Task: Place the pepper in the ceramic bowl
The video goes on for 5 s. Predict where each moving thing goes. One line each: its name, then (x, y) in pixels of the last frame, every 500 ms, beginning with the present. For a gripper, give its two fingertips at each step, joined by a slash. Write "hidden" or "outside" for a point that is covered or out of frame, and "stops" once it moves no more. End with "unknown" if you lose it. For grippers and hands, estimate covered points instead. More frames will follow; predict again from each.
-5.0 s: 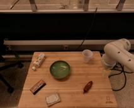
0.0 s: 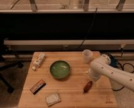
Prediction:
robot's right gripper: (95, 87)/(84, 75) (95, 88)/(84, 76) (95, 89)/(83, 77) (95, 89)/(83, 78) (95, 90)/(83, 79) (95, 90)/(83, 79) (95, 91)/(83, 79) (95, 91)/(83, 80) (95, 91)/(83, 80) (95, 91)/(83, 80) (95, 93)/(83, 82)

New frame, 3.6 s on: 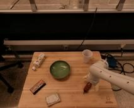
dark red pepper: (88, 87) (88, 87) (88, 87) (88, 87) (88, 87) (88, 87) (88, 86) (89, 85) (88, 84) (87, 82) (86, 80)
robot's right gripper: (95, 91)/(83, 80) (95, 91)/(83, 80) (95, 91)/(83, 80) (95, 93)/(83, 82) (91, 90)/(86, 85) (89, 87)/(89, 87) (89, 86)/(89, 86) (89, 85)/(89, 84) (89, 83)/(88, 83) (88, 81)/(87, 81) (86, 79)/(86, 79)

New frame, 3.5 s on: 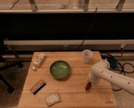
dark red pepper: (89, 85) (88, 84) (87, 82) (86, 80) (84, 78) (82, 77) (80, 75) (77, 73) (75, 72) (73, 71) (71, 70)
robot's right gripper: (89, 85)/(89, 84) (89, 83)/(88, 83) (88, 81)/(87, 81) (86, 79)/(86, 79) (85, 78)/(84, 77) (82, 76)/(82, 75) (80, 74)/(79, 74) (78, 72)/(77, 72) (75, 71)/(75, 70) (73, 70)/(73, 70) (72, 69)/(71, 69)

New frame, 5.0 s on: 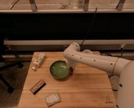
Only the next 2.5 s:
dark red pepper: (71, 70) (69, 70) (68, 69) (66, 69) (65, 69) (65, 69)
robot's right gripper: (72, 69)/(71, 69) (69, 69)/(69, 69) (68, 68)/(67, 68) (66, 68)/(66, 68) (66, 68)/(65, 68) (68, 68)/(62, 67)

